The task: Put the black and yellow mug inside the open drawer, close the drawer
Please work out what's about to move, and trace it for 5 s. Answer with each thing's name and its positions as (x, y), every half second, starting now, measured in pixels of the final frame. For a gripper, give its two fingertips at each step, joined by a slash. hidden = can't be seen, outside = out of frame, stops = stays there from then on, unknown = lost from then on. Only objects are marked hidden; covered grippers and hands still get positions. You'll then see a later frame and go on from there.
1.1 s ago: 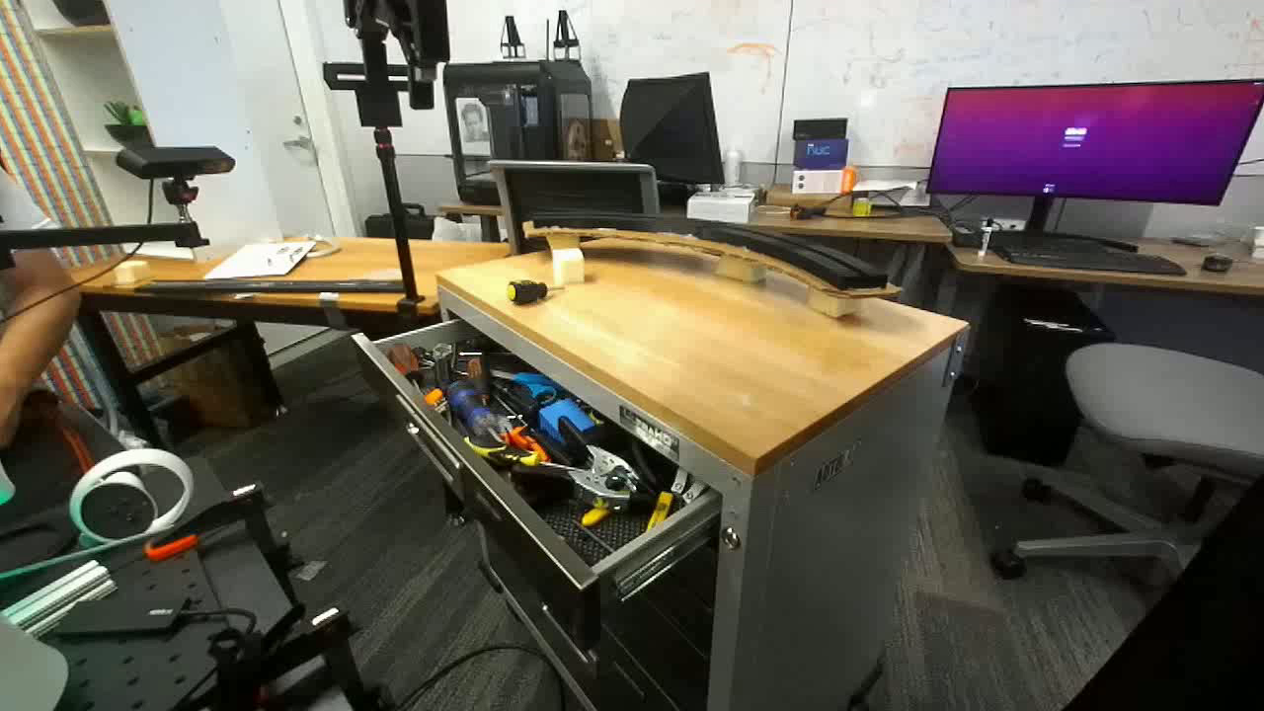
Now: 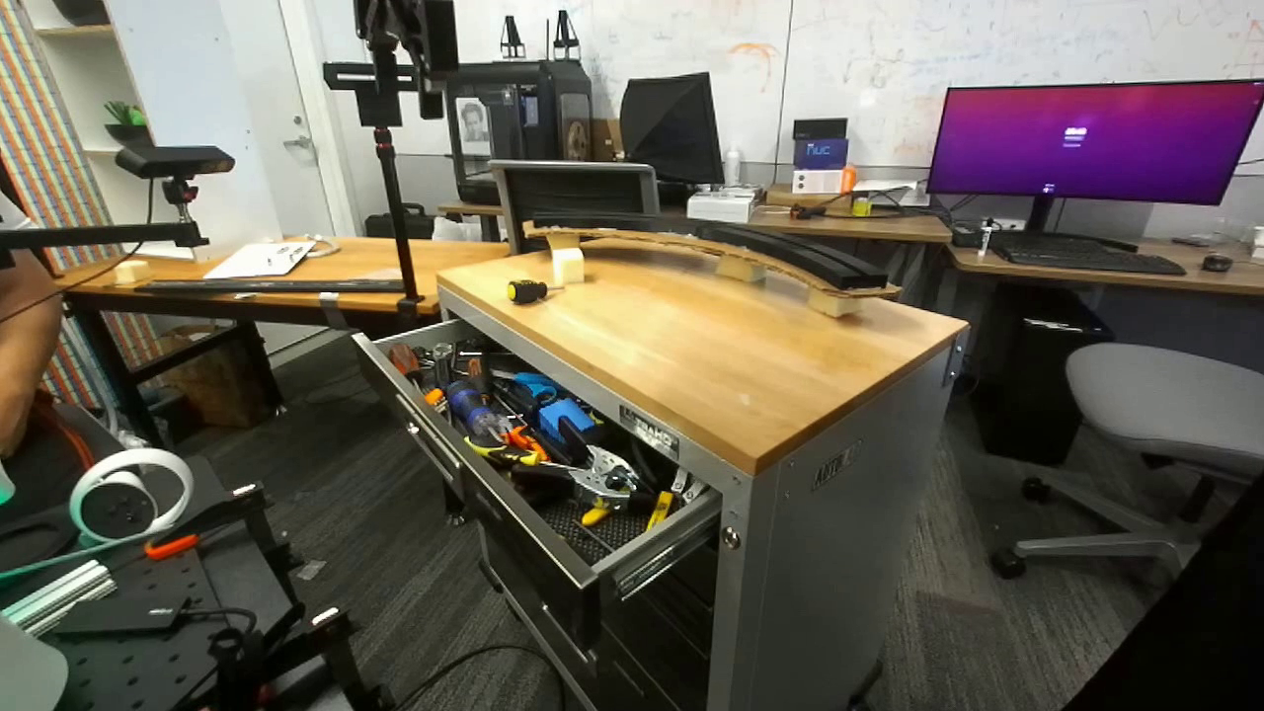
black and yellow stubby screwdriver: (527, 292) (527, 292) (527, 292) (527, 292) (527, 292) (489, 320) (450, 349) (425, 367) (425, 367) hidden (462, 350)
black metal tool drawer: (537, 446) (537, 446) (537, 446) (537, 446) (537, 446) (537, 446) (537, 446) (537, 446) (537, 446) (539, 445) (562, 434)
gripper: (432, 117)/(392, 95) (482, 219)/(444, 197) (518, 273)/(482, 256) (545, 293)/(511, 275) (544, 301)/(527, 293) (449, 294)/(434, 288) (427, 285)/(399, 271) (429, 331)/(392, 309) (385, 443)/(368, 426) (418, 425)/(416, 423) (442, 405)/(440, 404)

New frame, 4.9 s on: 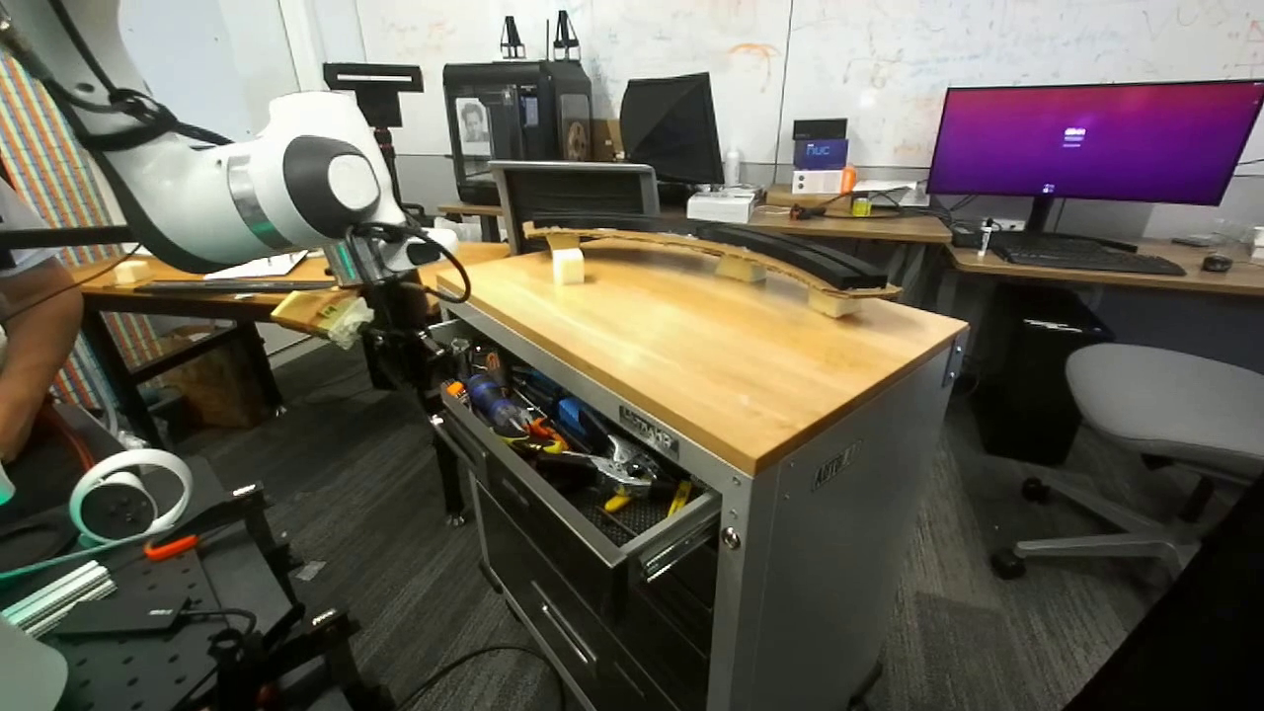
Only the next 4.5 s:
black and yellow stubby screwdriver: (462, 350) hidden hidden (425, 363) (425, 363) (429, 363) hidden hidden hidden hidden
black metal tool drawer: (561, 434) (566, 431) (555, 437) (542, 444) (537, 446) (541, 445) (578, 425) (617, 405) stops
gripper: (440, 410)/(438, 409) (459, 376)/(457, 376) (470, 349)/(467, 349) (438, 342)/(436, 341) (363, 417)/(361, 416) (401, 442)/(399, 441) (459, 417)/(457, 416) (509, 357)/(507, 357) (507, 338)/(504, 337) (480, 288)/(463, 284)

